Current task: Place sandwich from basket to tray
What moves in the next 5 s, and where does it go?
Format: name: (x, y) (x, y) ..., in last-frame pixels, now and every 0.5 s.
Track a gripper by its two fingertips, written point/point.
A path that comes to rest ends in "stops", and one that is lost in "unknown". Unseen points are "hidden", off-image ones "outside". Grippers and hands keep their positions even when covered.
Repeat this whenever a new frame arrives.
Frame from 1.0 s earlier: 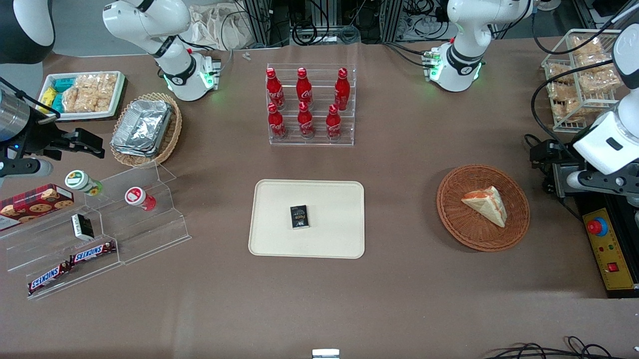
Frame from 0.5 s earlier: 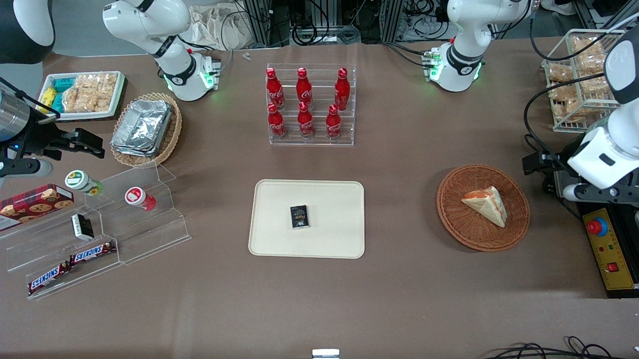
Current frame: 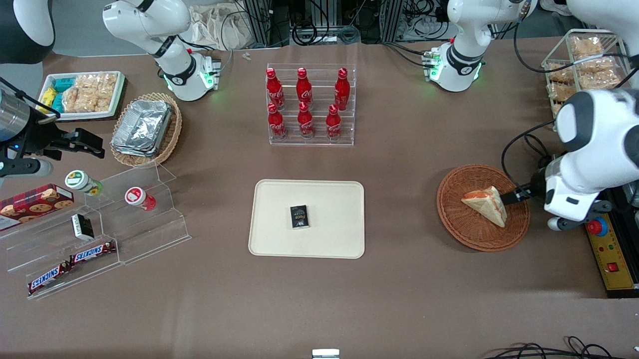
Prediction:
triangular sandwich: (487, 204) (487, 204) (487, 204) (490, 206) (499, 208) (483, 205) (384, 211) (353, 224) (349, 226) stops
gripper: (506, 203)/(535, 190) (495, 212)/(514, 193) (487, 213)/(503, 191) (482, 212)/(489, 200) (501, 213)/(504, 207) (483, 199)/(489, 194) (374, 201)/(381, 199) (346, 215)/(352, 215) (344, 220)/(352, 220) (346, 224)/(374, 221) (433, 201)/(469, 195)

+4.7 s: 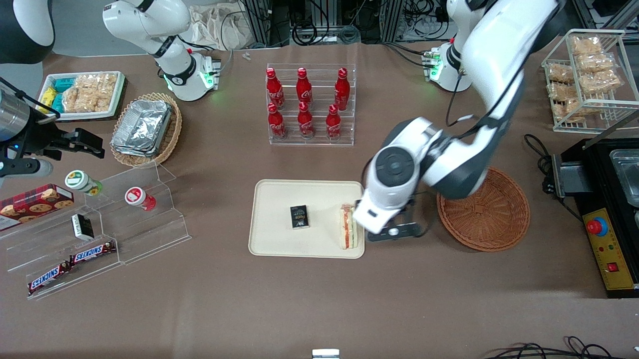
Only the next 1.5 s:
gripper: (368, 217)/(399, 211) (454, 186)/(491, 181) (502, 162)/(542, 165) (509, 164)/(549, 167)

